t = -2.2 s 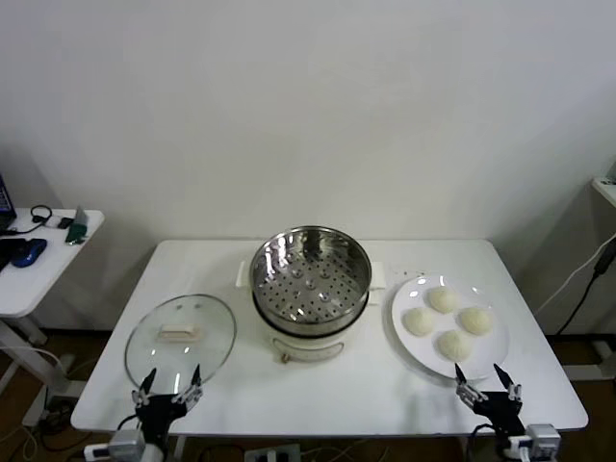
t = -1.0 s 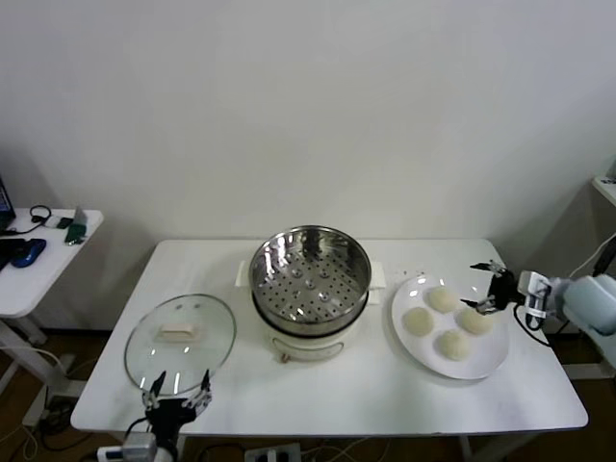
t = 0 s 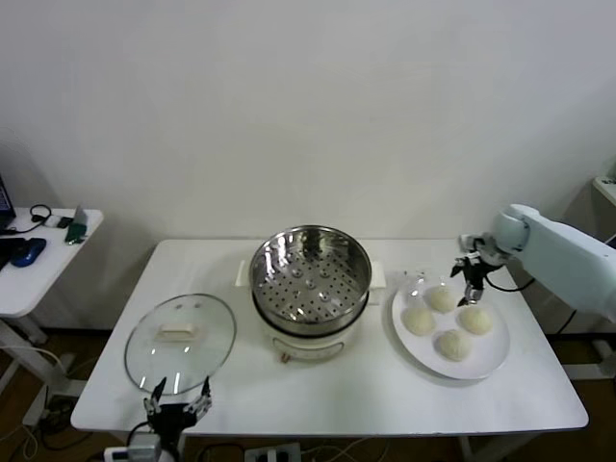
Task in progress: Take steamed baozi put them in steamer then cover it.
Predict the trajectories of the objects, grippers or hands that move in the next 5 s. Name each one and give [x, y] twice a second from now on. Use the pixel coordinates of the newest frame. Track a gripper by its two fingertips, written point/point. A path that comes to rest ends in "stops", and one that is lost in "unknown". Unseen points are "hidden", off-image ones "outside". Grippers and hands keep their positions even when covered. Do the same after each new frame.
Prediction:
white baozi: [442, 299] [441, 299] [438, 295] [420, 264] [370, 227] [323, 241] [313, 258] [308, 260] stops
robot's right gripper: [454, 282]/[461, 311] [449, 286]/[454, 314] [445, 288]/[450, 311] [422, 240]/[433, 263] [339, 213]/[365, 231] [310, 246]/[338, 252] [302, 257]/[329, 262] [297, 249]/[329, 256] [374, 216]/[405, 238] [433, 279]/[449, 312] [433, 301]/[443, 333]

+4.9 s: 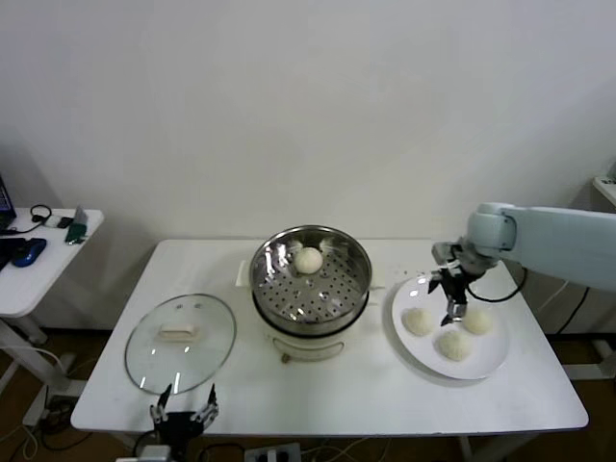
white baozi: [418, 321] [417, 321] [408, 310] [377, 269] [346, 228] [296, 267] [282, 282] stops
robot's left gripper: [172, 379]/[213, 378] [169, 374]/[211, 373] [167, 373]/[210, 372] [164, 365]/[208, 363] [166, 361]/[209, 360] [164, 362]/[207, 360] [164, 364]/[207, 362] [163, 365]/[206, 363] [164, 362]/[208, 360] [162, 365]/[206, 363] [162, 368]/[206, 366]
robot's right gripper: [434, 300]/[445, 332] [425, 307]/[432, 338] [423, 310]/[427, 333] [419, 249]/[425, 272] [335, 226]/[343, 251] [294, 262]/[302, 286] [281, 272]/[290, 296] [295, 247]/[307, 278] [406, 252]/[419, 285] [453, 305]/[466, 339] [459, 328]/[470, 363]

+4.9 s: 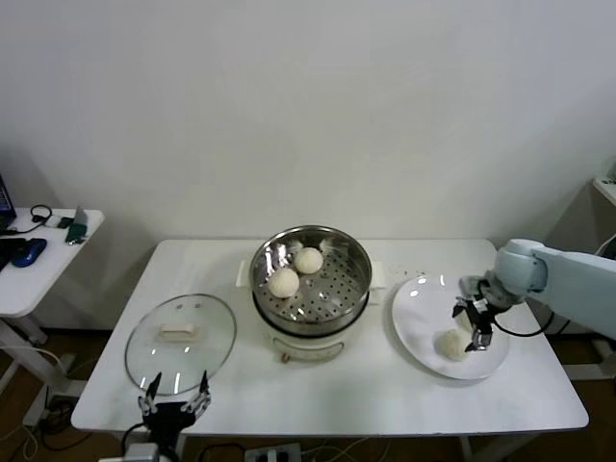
white baozi: [454, 345] [453, 336] [452, 328] [410, 317] [359, 304] [317, 295] [312, 300] stops
robot's right gripper: [459, 325]/[470, 360] [456, 334]/[466, 366] [452, 323]/[462, 351] [400, 235]/[419, 260] [321, 263]/[351, 276] [305, 301]/[335, 307] [295, 300]/[331, 307] [340, 265]/[376, 283] [448, 252]/[470, 284] [483, 288]/[499, 320] [479, 304]/[490, 335]

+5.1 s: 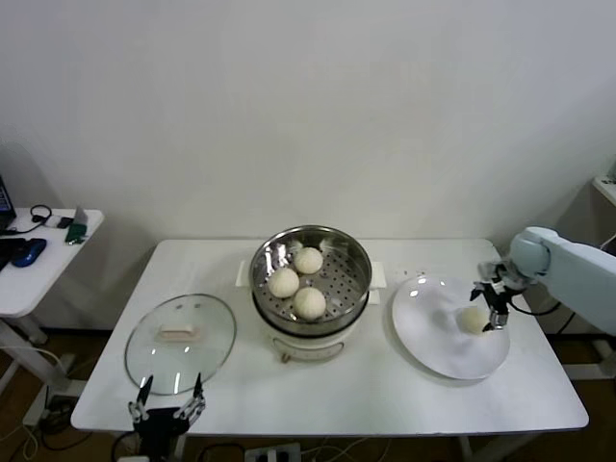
white baozi: [475, 320] [467, 293] [458, 266] [385, 228] [346, 259] [339, 274] [337, 280] stops
robot's left gripper: [153, 371]/[199, 368] [152, 370]/[198, 366] [153, 361]/[200, 358] [151, 359]/[198, 356] [147, 360]/[194, 356] [148, 359]/[195, 355] [148, 358]/[195, 354] [152, 342]/[199, 340] [152, 322]/[198, 323] [139, 310]/[186, 313] [132, 298]/[169, 314]
robot's right gripper: [477, 306]/[488, 337] [478, 310]/[486, 334] [456, 252]/[465, 276] [376, 217]/[385, 244] [346, 252]/[356, 278] [339, 266]/[349, 294] [336, 243]/[346, 276] [359, 174]/[346, 206] [444, 177]/[413, 198] [490, 264]/[454, 275] [494, 342]/[457, 345]

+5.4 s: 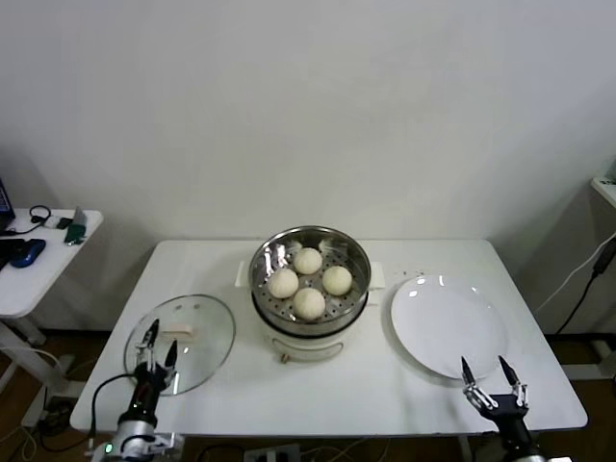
glass lid with cream handle: [180, 345] [180, 345] [180, 345] [180, 345] [172, 327] [171, 289] [216, 262] [288, 261] [320, 268] [310, 272] [310, 274]
robot's left gripper: [159, 315]/[178, 336] [166, 315]/[178, 336] [164, 306]/[175, 327] [169, 311]/[174, 320] [168, 307]/[169, 309] [142, 254]/[143, 256] [195, 226]/[197, 229] [277, 222]/[278, 224] [308, 230]/[309, 233] [304, 235]/[304, 237] [303, 238]/[303, 241]
robot's right gripper: [497, 359]/[459, 360] [503, 370]/[464, 369] [508, 376]/[468, 374] [505, 379]/[466, 376] [511, 378]/[471, 375] [514, 375]/[472, 372] [504, 369]/[462, 369] stops

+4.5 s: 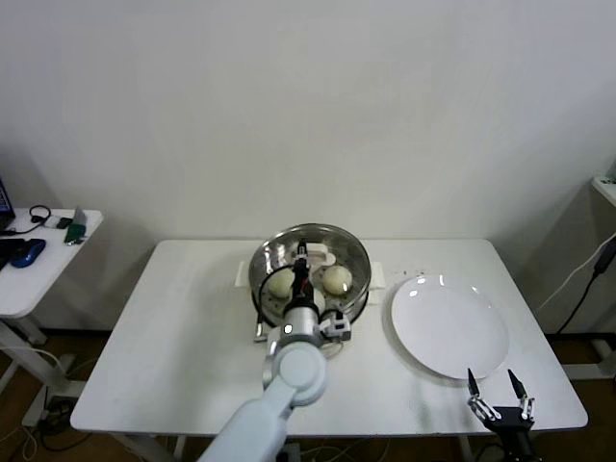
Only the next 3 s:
robot's left gripper: [304, 235]/[304, 237] [303, 238]/[303, 241] [300, 238]/[301, 244] [294, 225]/[303, 249] [268, 231]/[294, 259] [183, 264]/[226, 273] [156, 309]/[197, 309]
robot's right gripper: [506, 372]/[465, 371] [507, 372]/[466, 371] [507, 372]/[466, 371] [508, 369]/[467, 367] [506, 362]/[465, 360] [497, 355]/[456, 355] [489, 356]/[450, 357]

